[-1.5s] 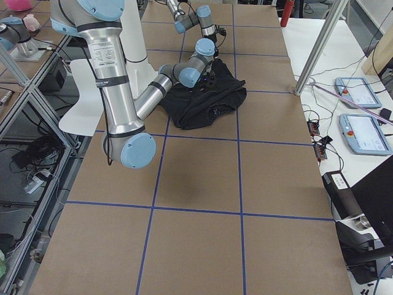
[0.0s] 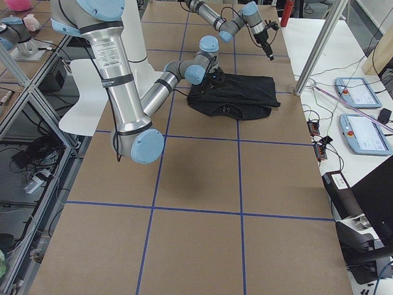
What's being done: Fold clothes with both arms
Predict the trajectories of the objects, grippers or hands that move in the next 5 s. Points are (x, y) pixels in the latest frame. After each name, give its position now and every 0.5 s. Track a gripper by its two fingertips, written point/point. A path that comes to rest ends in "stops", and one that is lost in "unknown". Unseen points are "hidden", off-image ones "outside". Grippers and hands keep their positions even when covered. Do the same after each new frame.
robot's left gripper: (269, 57)/(272, 60) (247, 44)/(248, 47) (234, 37)/(235, 39) (231, 35)/(232, 38) stops
robot's right gripper: (217, 86)/(204, 94) (230, 81)/(220, 91) (233, 82)/(230, 91) (227, 87)/(229, 91) (229, 90)/(232, 92) (229, 92)/(232, 94) (229, 93)/(231, 95) (232, 93)/(232, 93) (224, 100)/(224, 100) (227, 103)/(227, 104) (227, 96)/(230, 101)

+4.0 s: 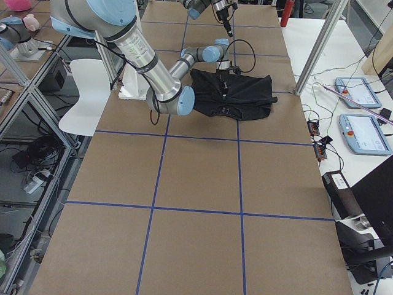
robot's right gripper: (224, 100)/(224, 100) (227, 103)/(227, 104) (227, 97)/(230, 101) (211, 93)/(213, 99) (200, 92)/(198, 99) (199, 92)/(196, 99) (198, 97)/(198, 97) (196, 95)/(196, 95) (192, 99)/(192, 99) (194, 97)/(190, 101) (203, 89)/(193, 97)

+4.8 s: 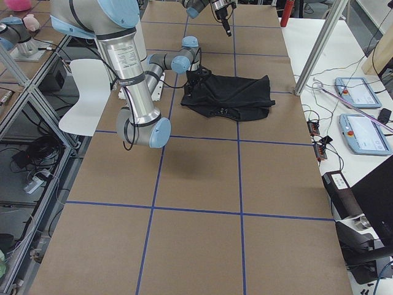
robot's right gripper: (199, 90)/(191, 98) (206, 89)/(195, 96) (207, 88)/(196, 96) (207, 88)/(196, 96) (216, 85)/(209, 94) (239, 88)/(236, 97) (267, 92)/(265, 101) (278, 95)/(277, 104) (274, 97)/(274, 105) (272, 100)/(272, 105) (271, 103)/(271, 104)

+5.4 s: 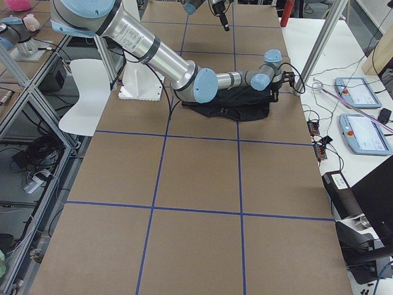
robot's left gripper: (227, 31)/(228, 31) (226, 31)/(228, 31) (226, 31)/(228, 31) (226, 31)/(228, 31) (226, 31)/(227, 32) (226, 34)/(226, 34) (225, 39)/(225, 39) (225, 41)/(226, 41) (224, 39)/(225, 39) (224, 38)/(224, 37) (222, 36)/(223, 35)
robot's right gripper: (276, 102)/(276, 102) (276, 107)/(276, 107) (276, 113)/(276, 113) (279, 116)/(280, 120) (277, 103)/(279, 114) (268, 93)/(264, 105) (253, 94)/(246, 106) (242, 95)/(235, 107) (235, 100)/(230, 110) (226, 101)/(225, 110) (223, 104)/(223, 113)

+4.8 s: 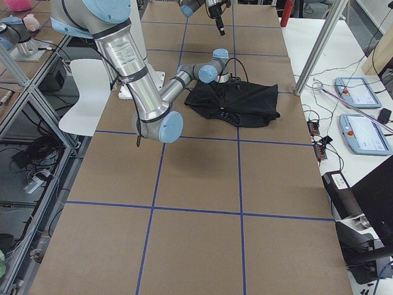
robot's right gripper: (223, 103)/(222, 112) (224, 107)/(224, 116) (230, 112)/(231, 120) (241, 118)/(243, 126) (253, 107)/(256, 116) (260, 104)/(261, 113) (259, 117)/(261, 125) (259, 123)/(262, 132) (250, 113)/(249, 122) (232, 99)/(222, 108) (217, 91)/(204, 96)

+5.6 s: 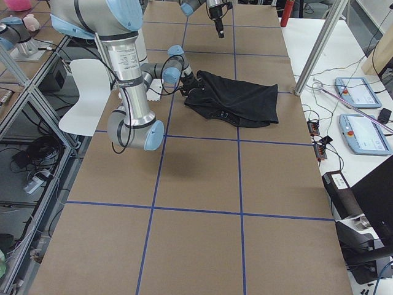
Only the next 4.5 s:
robot's right gripper: (203, 94)/(191, 99) (197, 101)/(186, 107) (202, 101)/(191, 107) (201, 102)/(191, 108) (199, 104)/(190, 109) (199, 104)/(191, 109) (199, 104)/(193, 108) (196, 105)/(196, 105) (194, 103)/(194, 103) (192, 106)/(191, 106)

